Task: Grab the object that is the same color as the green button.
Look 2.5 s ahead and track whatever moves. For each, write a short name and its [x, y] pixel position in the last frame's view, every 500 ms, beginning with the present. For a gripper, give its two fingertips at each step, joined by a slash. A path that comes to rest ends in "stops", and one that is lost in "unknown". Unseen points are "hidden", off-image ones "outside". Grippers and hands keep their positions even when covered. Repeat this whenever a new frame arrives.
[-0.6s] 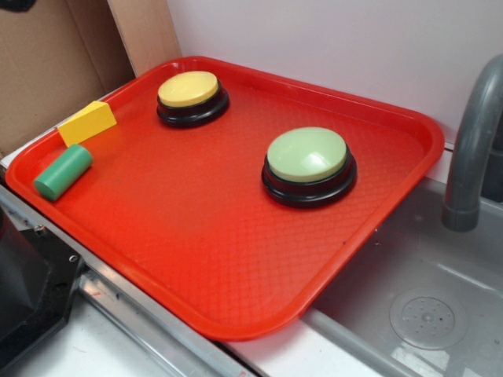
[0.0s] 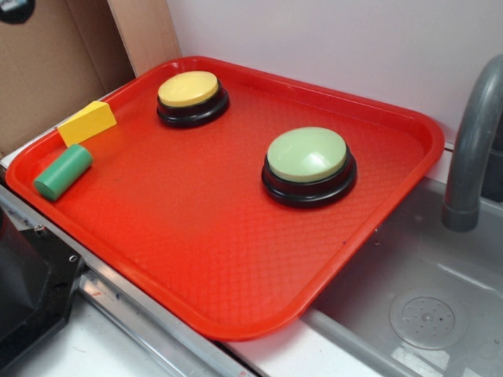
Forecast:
robot's right gripper: outside/[27, 14] outside/[33, 38] outside/[47, 91] [32, 143]/[79, 156] [56, 165]/[97, 175] [56, 155]/[90, 164]

